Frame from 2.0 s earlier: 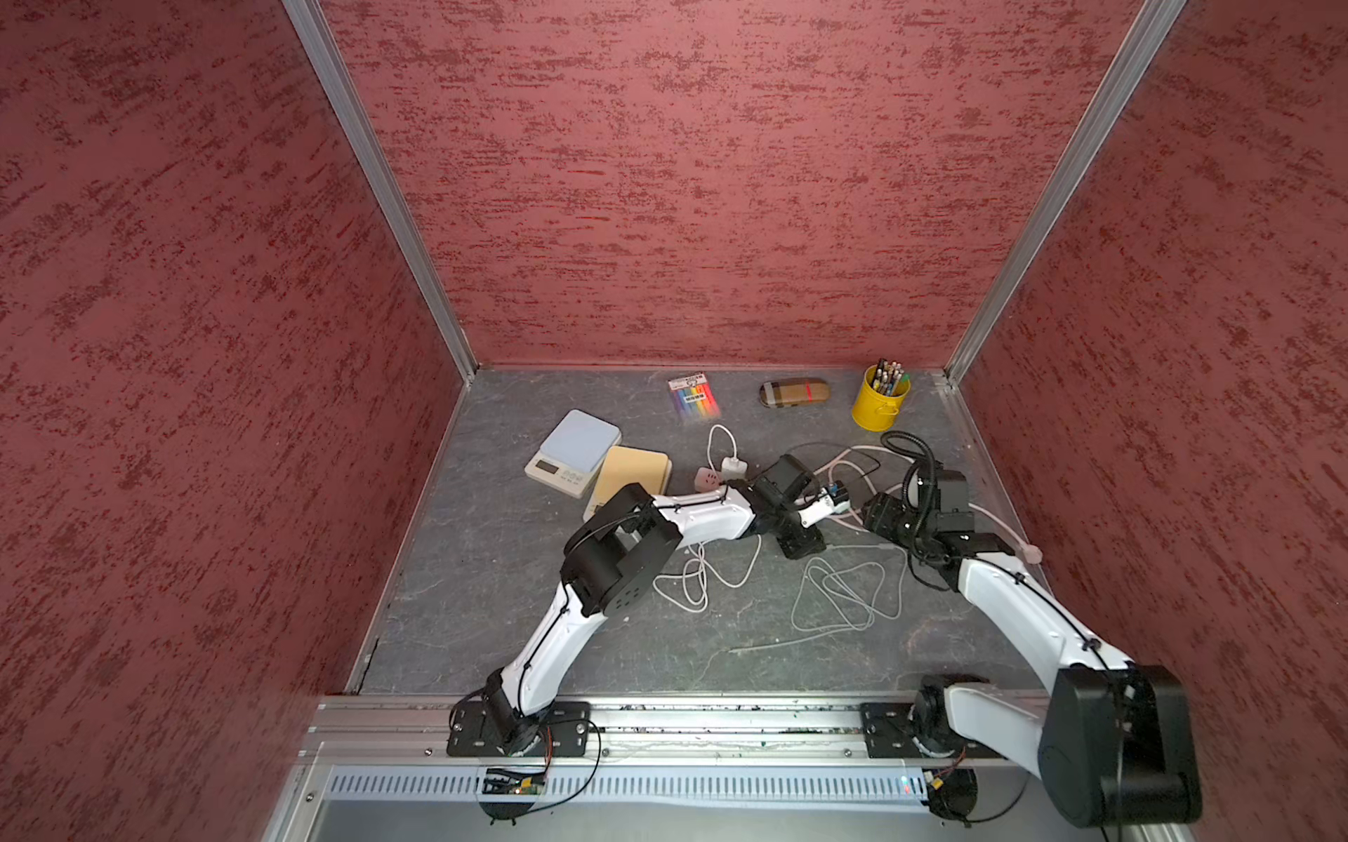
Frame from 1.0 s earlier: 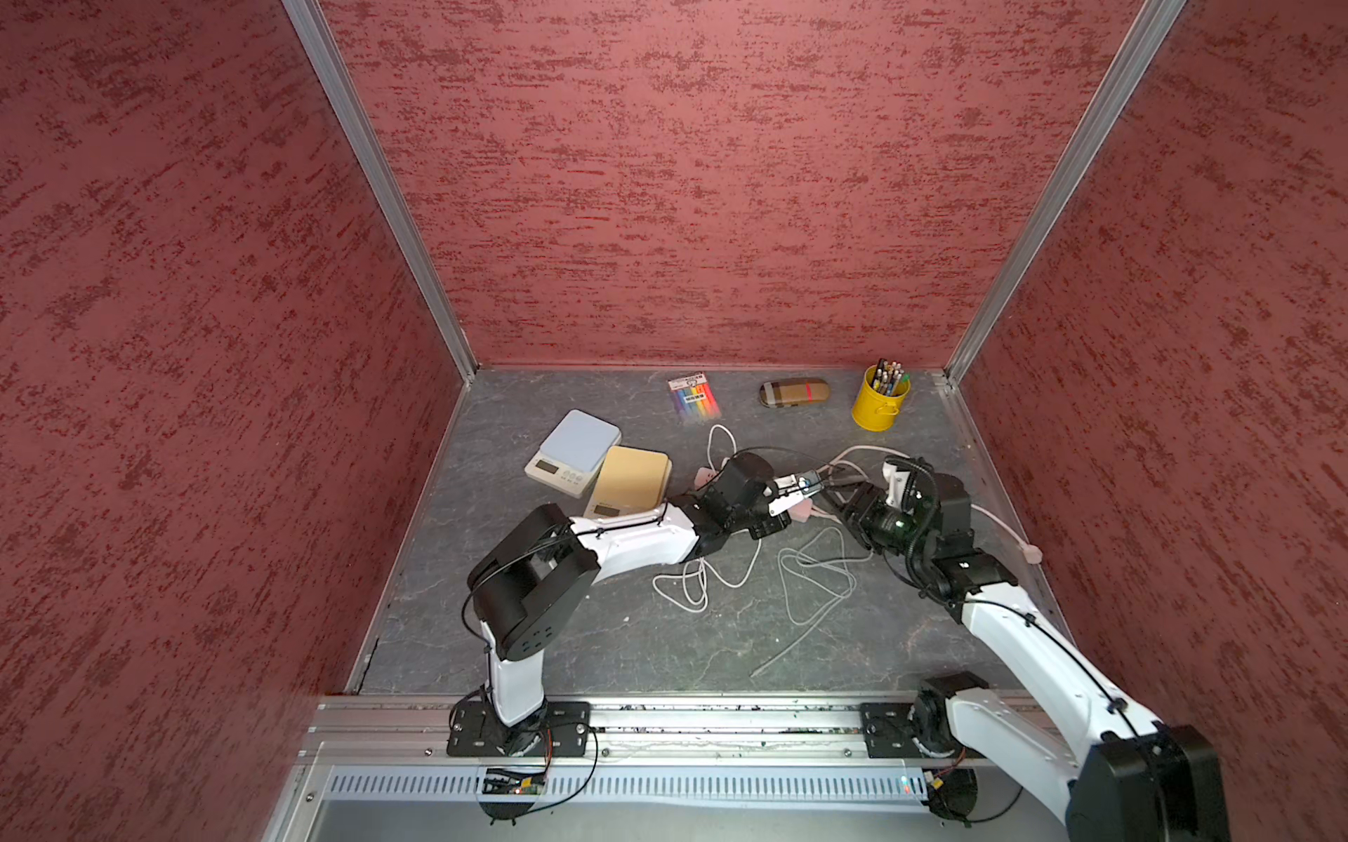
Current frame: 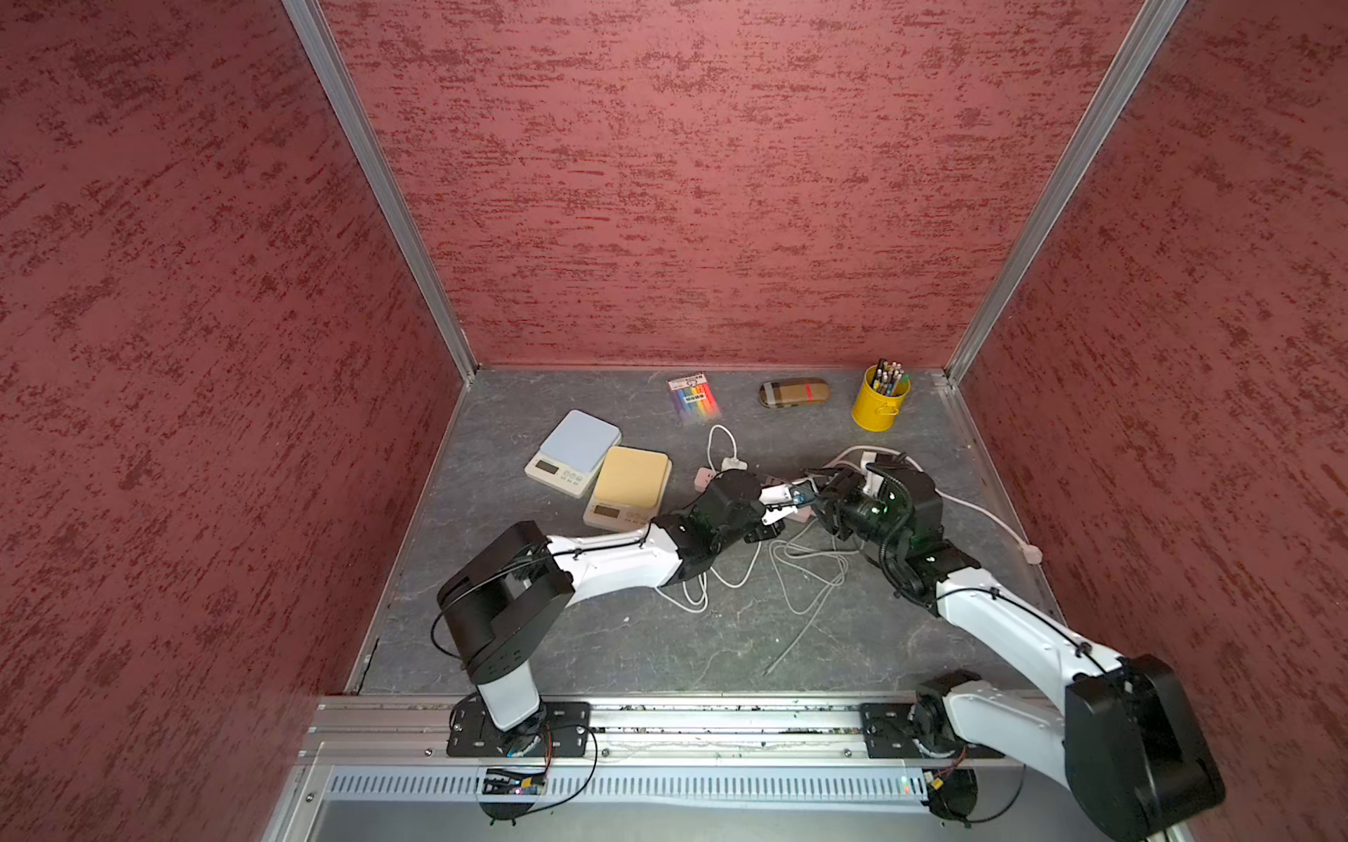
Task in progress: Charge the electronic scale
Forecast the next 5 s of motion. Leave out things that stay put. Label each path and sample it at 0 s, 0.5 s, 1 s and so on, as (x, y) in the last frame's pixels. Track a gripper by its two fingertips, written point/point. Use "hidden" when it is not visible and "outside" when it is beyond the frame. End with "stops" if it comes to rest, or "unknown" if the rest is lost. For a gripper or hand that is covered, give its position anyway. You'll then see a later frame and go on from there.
robot's left gripper: (782, 486)/(782, 486) (786, 496)/(786, 497) (758, 470)/(773, 499) (758, 481)/(767, 498) (768, 477)/(773, 488) (770, 490)/(773, 494) (769, 494)/(772, 500) (767, 496)/(770, 502) (755, 476)/(769, 500) (701, 454)/(722, 461) (685, 460)/(705, 460)
robot's right gripper: (800, 470)/(804, 489) (794, 475)/(795, 480) (783, 458)/(784, 458) (770, 456)/(771, 456) (767, 459)/(768, 459) (767, 463)/(773, 466) (768, 473)/(776, 477) (768, 491)/(770, 492) (789, 484)/(791, 484) (775, 462)/(777, 463) (785, 473)/(788, 474)

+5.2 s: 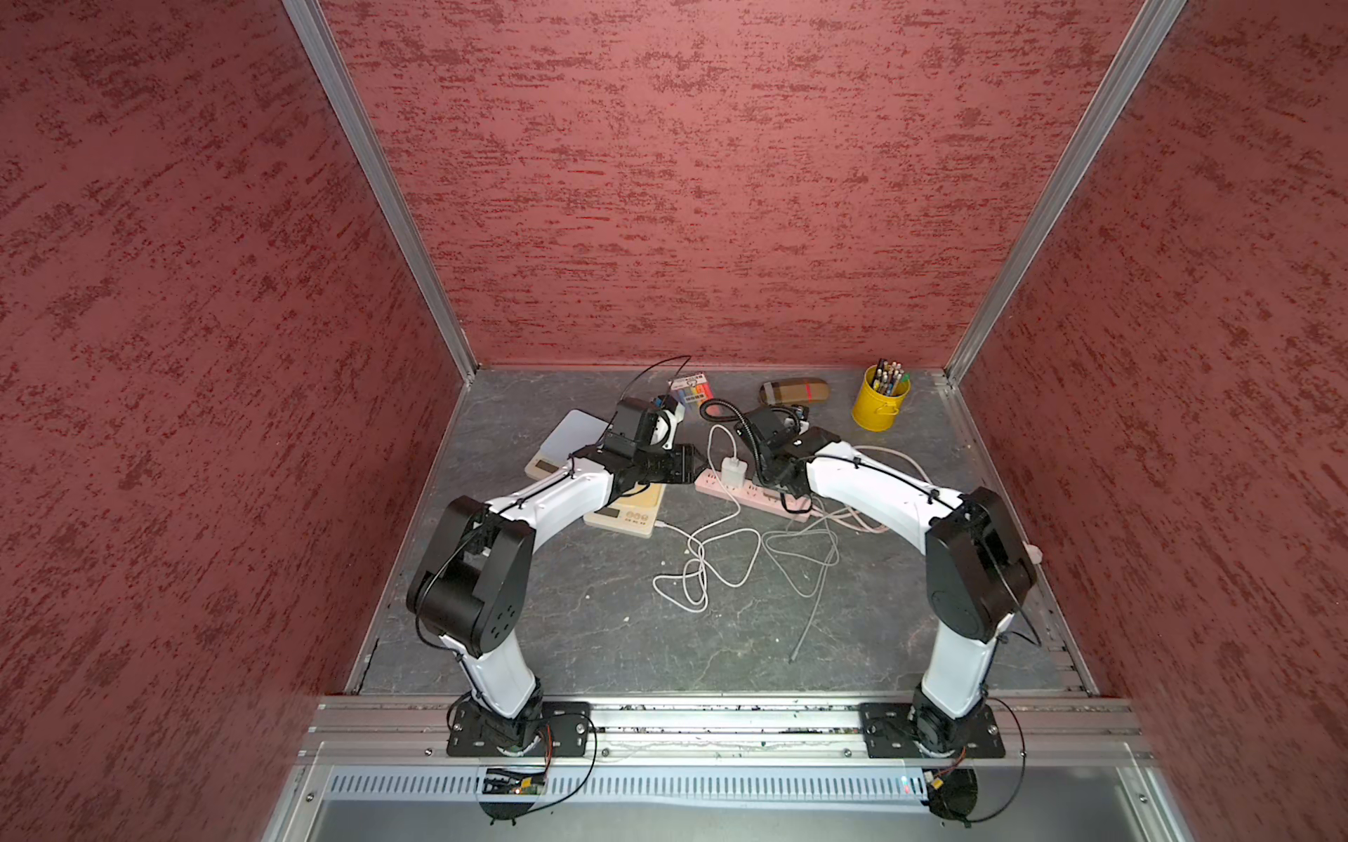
robot's left gripper: (686, 461)/(706, 462) (686, 463)/(706, 463) (686, 466)/(706, 466) (686, 469)/(706, 469) (681, 464)/(703, 466) (705, 501)/(728, 514) (779, 619)/(795, 647) (791, 623)/(806, 650) (764, 617)/(767, 621) (731, 593)/(740, 608) (725, 599)/(732, 611)
robot's right gripper: (786, 473)/(788, 473) (784, 474)/(787, 475) (782, 480)/(785, 480) (780, 479)/(783, 480) (757, 489)/(780, 494) (743, 462)/(766, 470) (796, 442)/(817, 453) (802, 455)/(823, 465) (802, 451)/(823, 460) stops

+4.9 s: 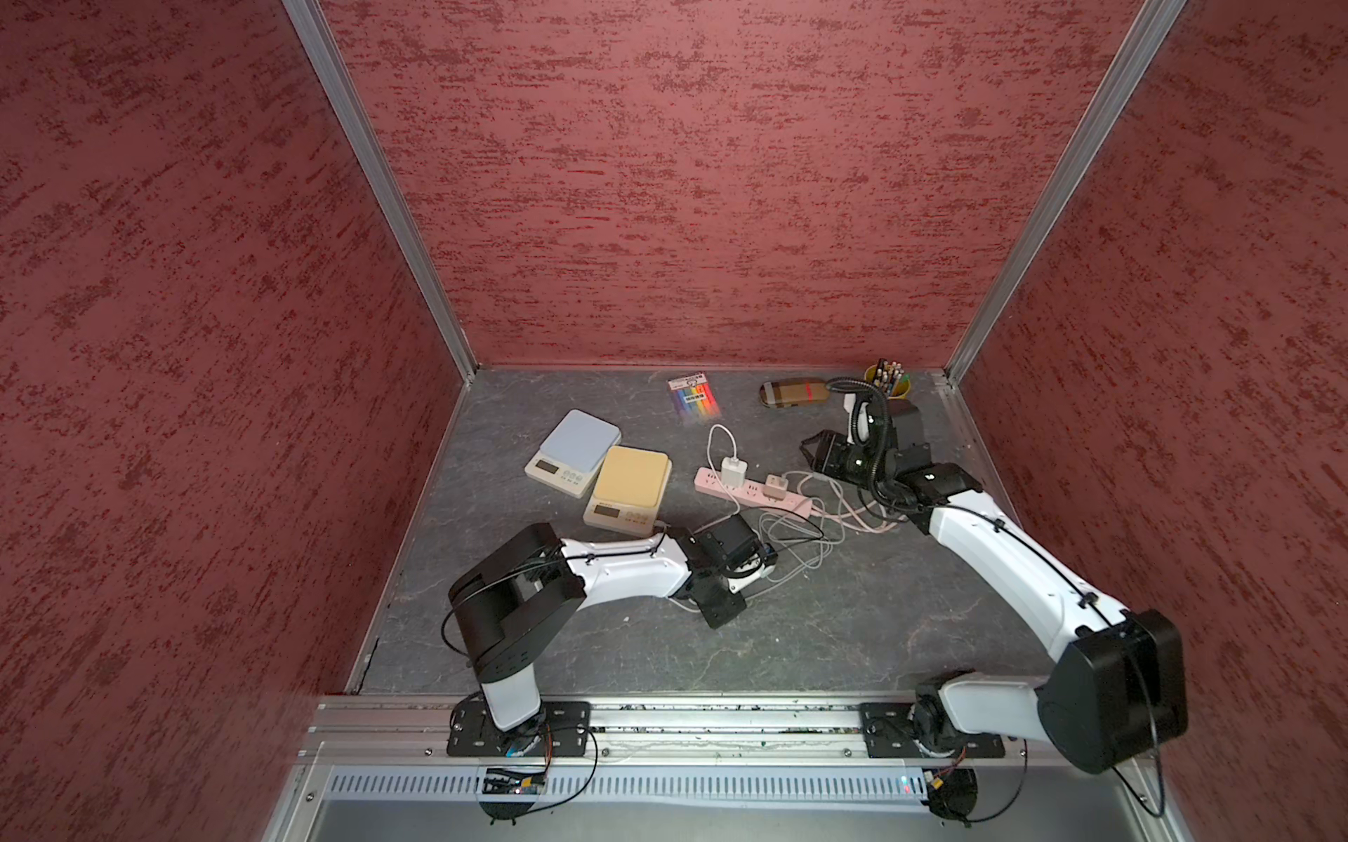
thin white charging cable: (792, 547) (792, 547) (784, 539) (771, 537) (762, 535) (755, 533) stops
robot's left gripper: (724, 598)/(732, 612) (728, 609)/(729, 610) (721, 549)/(722, 549) (702, 534)/(702, 534) (699, 529)/(700, 530) (675, 509)/(690, 522) (667, 479)/(679, 484) (688, 484)/(688, 484) (668, 489)/(668, 489) (667, 475)/(667, 474) (665, 479)/(665, 478)
robot's right gripper: (803, 445)/(823, 451) (805, 447)/(825, 452) (787, 449)/(805, 442) (736, 516)/(749, 487) (708, 539)/(711, 517) (698, 508)/(699, 508) (699, 505)/(699, 505) (697, 504)/(697, 503) (705, 487)/(717, 483) (668, 491)/(673, 498) (673, 476)/(674, 487)

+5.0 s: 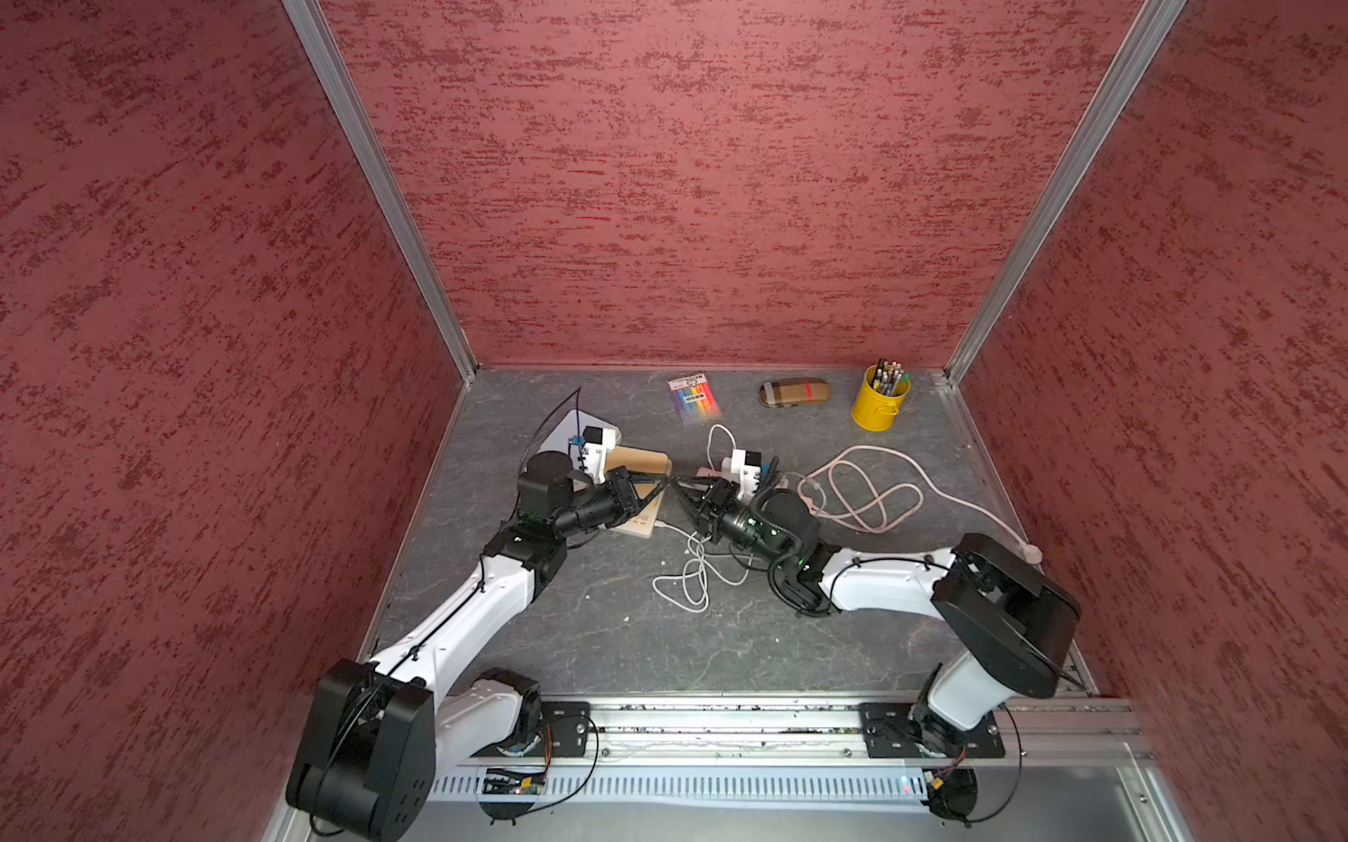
white scale with blue-grey top: (573, 453) (573, 453) (573, 453) (573, 453) (573, 453) (573, 453) (573, 453) (573, 453) (573, 453) (578, 475) (585, 508)
scale with tan top: (628, 490) (628, 490) (628, 490) (628, 490) (628, 490) (628, 490) (628, 490) (641, 480) (656, 467) stops
robot's left gripper: (665, 479)/(665, 478) (667, 479)/(668, 479) (661, 490)/(668, 482) (667, 486)/(671, 480) (670, 479)/(670, 479) (670, 480)/(670, 478) (580, 518)/(594, 503) (603, 517)/(615, 504) (605, 428)/(625, 420) (566, 414)/(586, 407) (552, 488)/(574, 477)
robot's right gripper: (674, 476)/(675, 486) (675, 473)/(675, 473) (689, 469)/(689, 469) (687, 473)/(687, 473) (682, 473)/(682, 475) (676, 473)/(676, 474) (690, 481)/(691, 482) (696, 491)/(696, 491) (675, 483)/(676, 483) (658, 502)/(659, 502) (655, 514)/(656, 515)

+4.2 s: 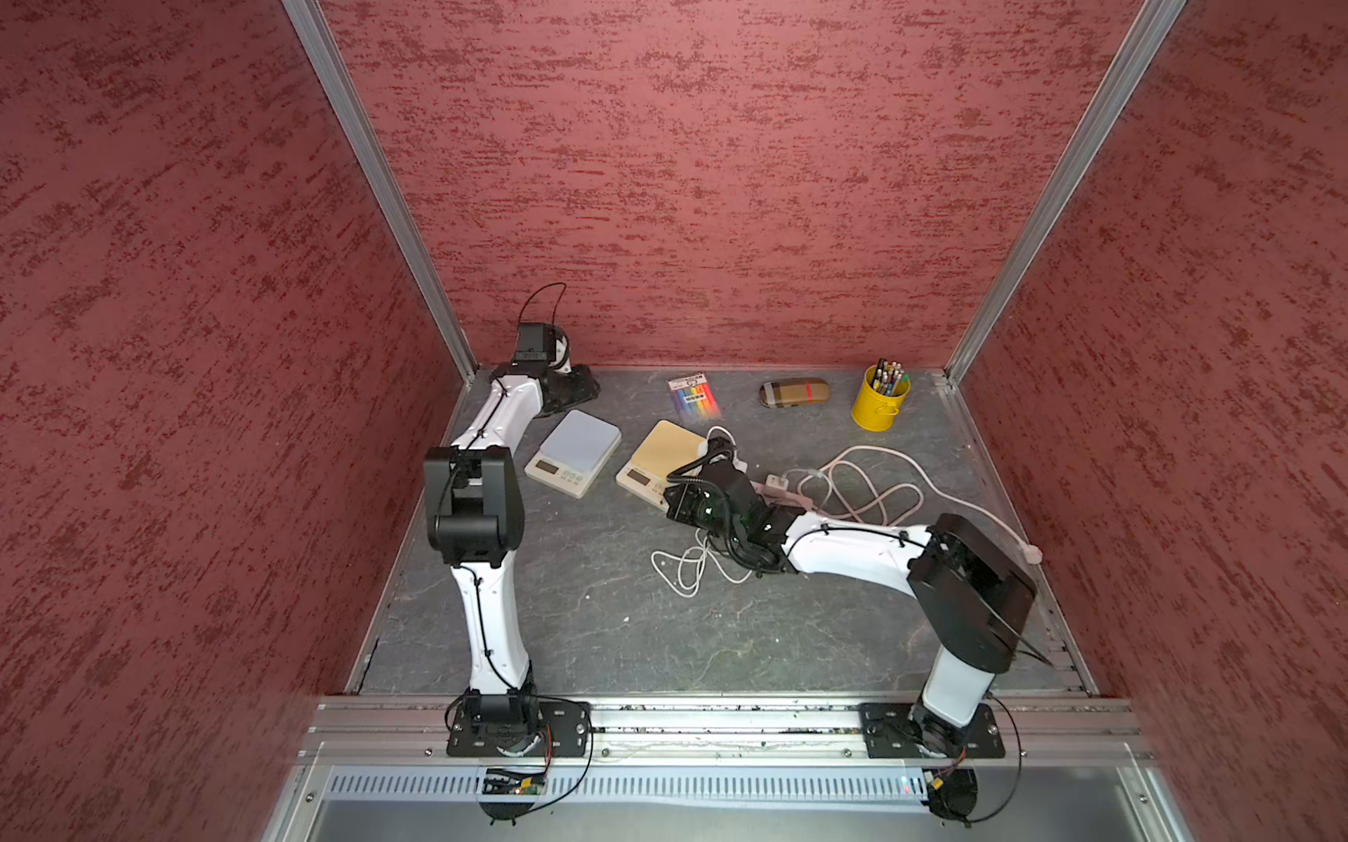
white scale with blue-grey top: (573, 453) (580, 486) (587, 519) (594, 552) stops
robot's left gripper: (578, 395)/(598, 388) (568, 429)/(587, 422) (536, 518)/(557, 503) (589, 502)/(611, 501) (647, 499)/(661, 512) (662, 504)/(665, 508) (659, 502)/(660, 504) (653, 520)/(654, 522) (650, 531)/(650, 534) (650, 523)/(650, 526) (643, 513)/(646, 529)
robot's right gripper: (667, 491)/(668, 492) (658, 504)/(659, 505) (661, 534)/(662, 534) (661, 525)/(661, 525) (668, 494)/(668, 495) (666, 496)/(667, 497) (666, 498)/(674, 504) (688, 486)/(701, 466) (665, 535)/(666, 516) (660, 537)/(660, 529) (668, 537)/(668, 537)

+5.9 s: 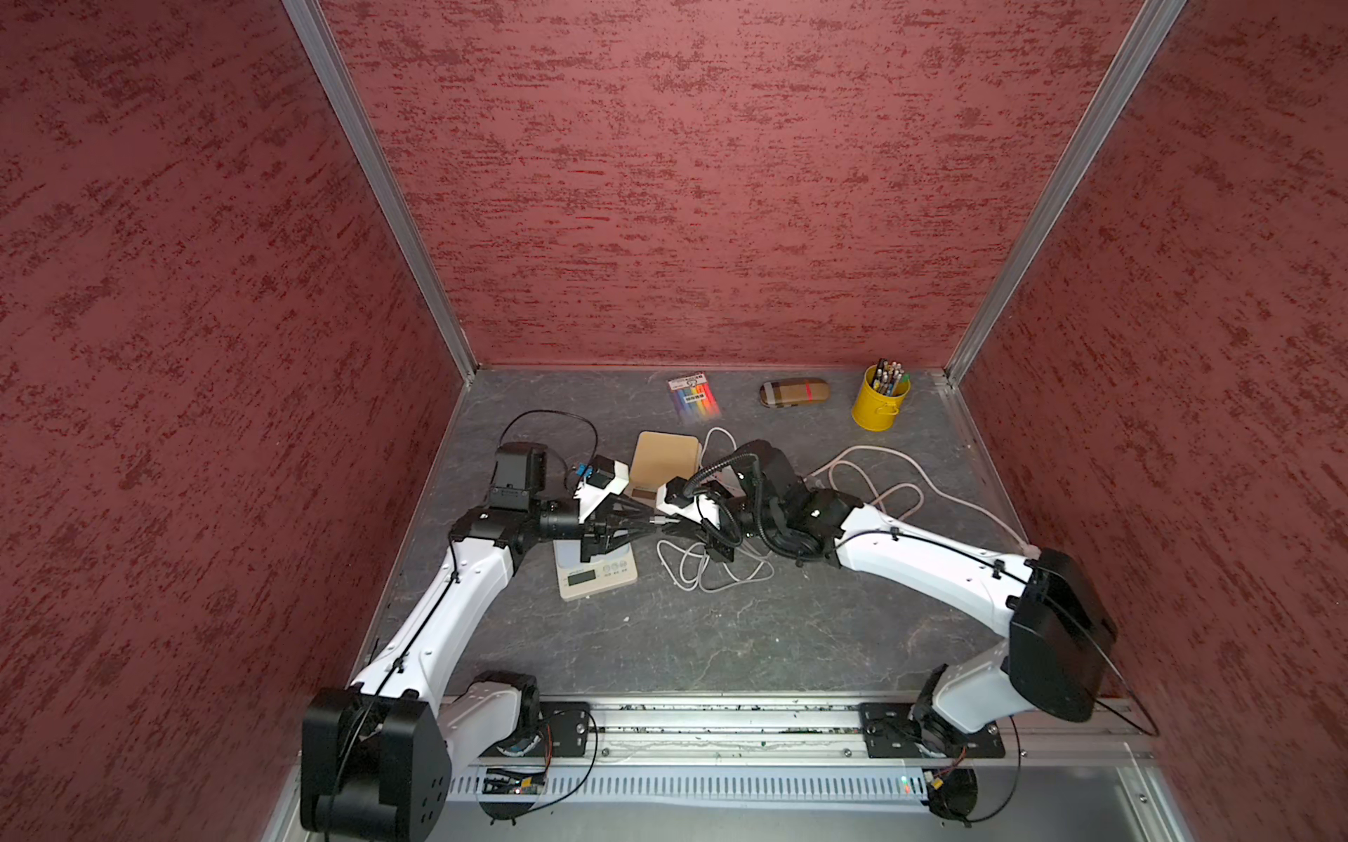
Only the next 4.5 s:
robot's left gripper: (653, 512)/(654, 527) (657, 521)/(657, 521) (653, 506)/(655, 532) (655, 515)/(656, 524) (656, 518)/(656, 521) (655, 516)/(655, 519) (648, 505)/(648, 506) (644, 488)/(645, 489) stops
robot's right gripper: (665, 530)/(665, 529) (665, 529)/(665, 529) (664, 531)/(664, 531) (663, 532)/(663, 532) (662, 537)/(662, 537) (660, 534)/(662, 522) (660, 513)/(661, 502) (655, 509)/(657, 501) (655, 499)/(658, 488) (655, 492)/(656, 491)

